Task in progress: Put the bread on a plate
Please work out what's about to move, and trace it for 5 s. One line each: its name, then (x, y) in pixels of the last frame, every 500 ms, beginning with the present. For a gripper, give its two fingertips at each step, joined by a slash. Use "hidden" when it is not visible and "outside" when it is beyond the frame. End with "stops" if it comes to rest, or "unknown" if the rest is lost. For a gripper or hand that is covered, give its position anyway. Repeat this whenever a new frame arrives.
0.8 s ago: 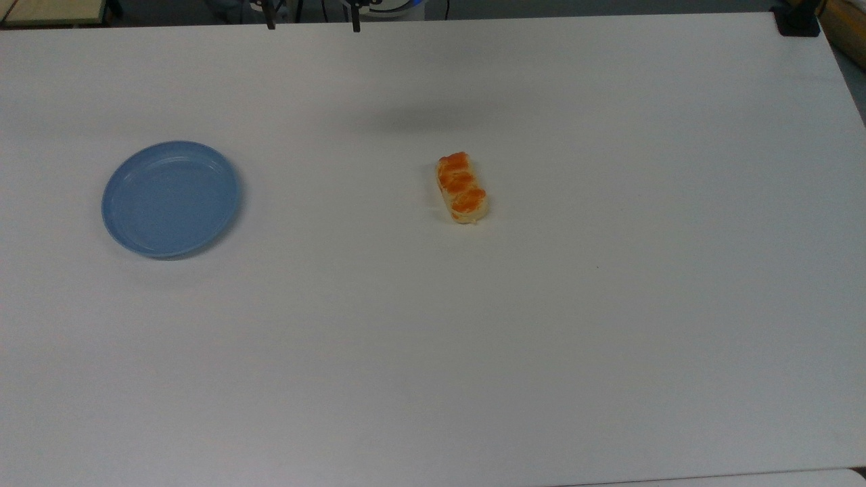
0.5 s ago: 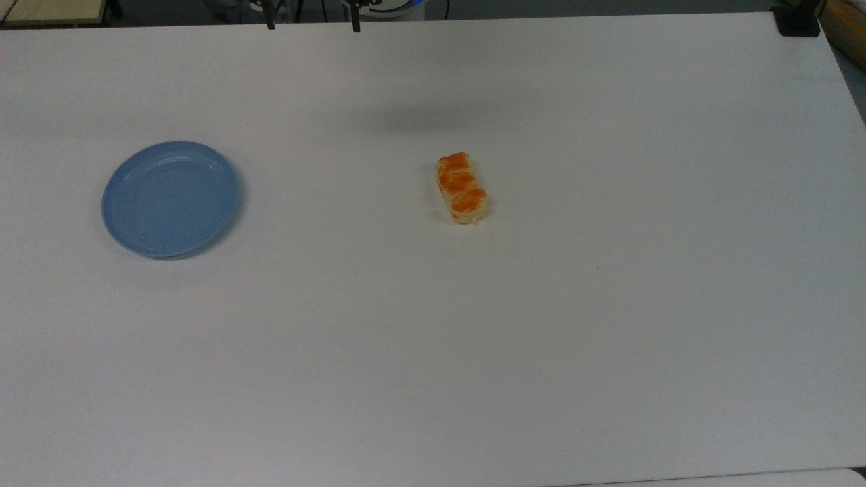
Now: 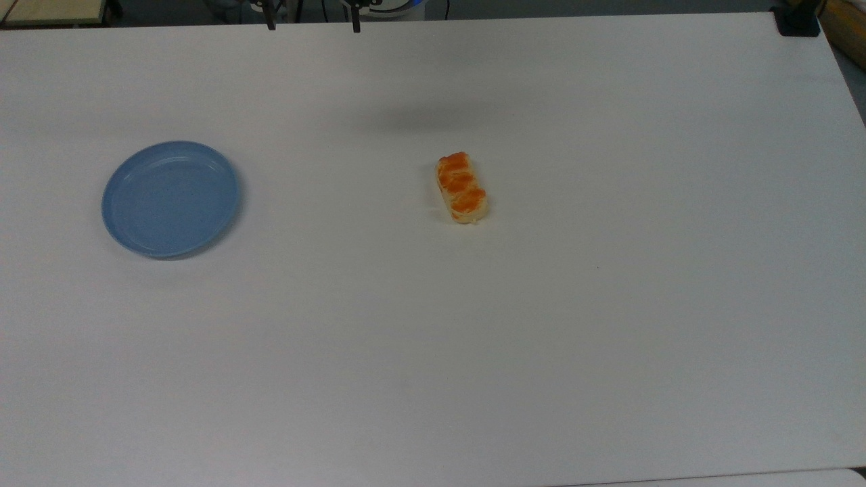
golden bread loaf: (461, 188) (461, 188) (461, 188) (461, 188) (461, 188) (461, 188) (461, 188) (465, 188) (467, 188) (460, 157) (360, 110)
black two-finger gripper: (272, 30)/(357, 32) (276, 32)/(360, 33) (290, 44)/(372, 44) (330, 72)/(406, 67) (390, 112)/(460, 100) (427, 159)/(489, 147) (441, 185)/(498, 173) (446, 192)/(490, 181) (451, 192)/(483, 184) (444, 161)/(478, 152) (346, 103)/(371, 103)

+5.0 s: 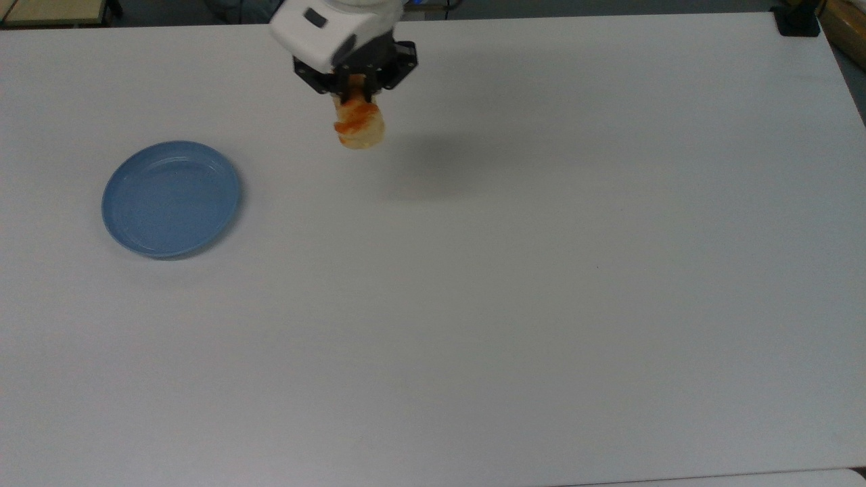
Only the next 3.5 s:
golden bread loaf: (357, 108) (209, 86) (151, 140) (152, 177) (173, 199) (179, 204) stops
black two-finger gripper: (342, 101)/(368, 101) (191, 76)/(219, 80) (133, 133)/(162, 138) (134, 170)/(166, 176) (129, 182)/(189, 194) (138, 143)/(212, 159) (200, 89)/(280, 103) (284, 55)/(367, 64)

